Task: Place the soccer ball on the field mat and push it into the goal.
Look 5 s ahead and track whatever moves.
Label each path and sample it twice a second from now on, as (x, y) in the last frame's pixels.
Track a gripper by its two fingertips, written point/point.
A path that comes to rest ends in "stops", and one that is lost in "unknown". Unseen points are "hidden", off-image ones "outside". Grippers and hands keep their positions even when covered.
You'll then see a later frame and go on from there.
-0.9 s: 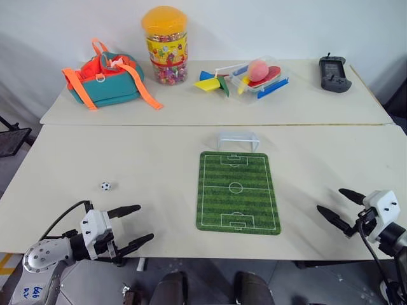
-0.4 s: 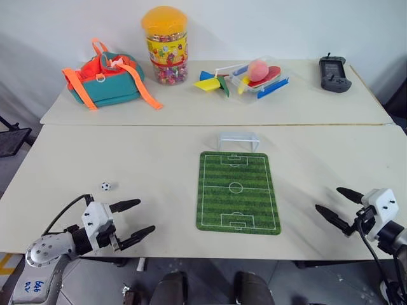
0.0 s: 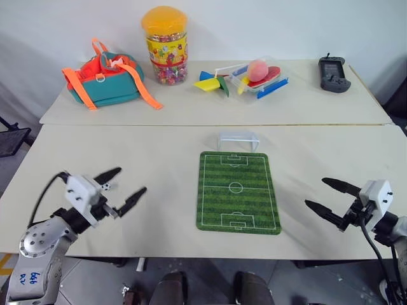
small black-and-white soccer ball: (106, 186) (108, 184) (111, 184) (143, 189) (206, 201) (235, 219) (237, 223) (238, 224) (238, 224) (238, 224) (244, 189)
left gripper: (121, 168)/(146, 188) (92, 182)/(122, 184) (108, 179)/(124, 182) (147, 183)/(156, 187) (215, 195)/(220, 205) (245, 214)/(248, 227) (247, 218)/(249, 230) (247, 212)/(251, 237) (255, 204)/(258, 233) (252, 222)/(253, 237) (251, 189)/(252, 194)
right gripper: (322, 179)/(305, 201) (312, 176)/(298, 197) (314, 180)/(299, 200) (318, 182)/(304, 204) (329, 196)/(319, 223) (339, 215)/(329, 245) (346, 220)/(333, 250) (346, 215)/(332, 245) (344, 212)/(331, 242) (345, 217)/(330, 245) (349, 218)/(332, 245)

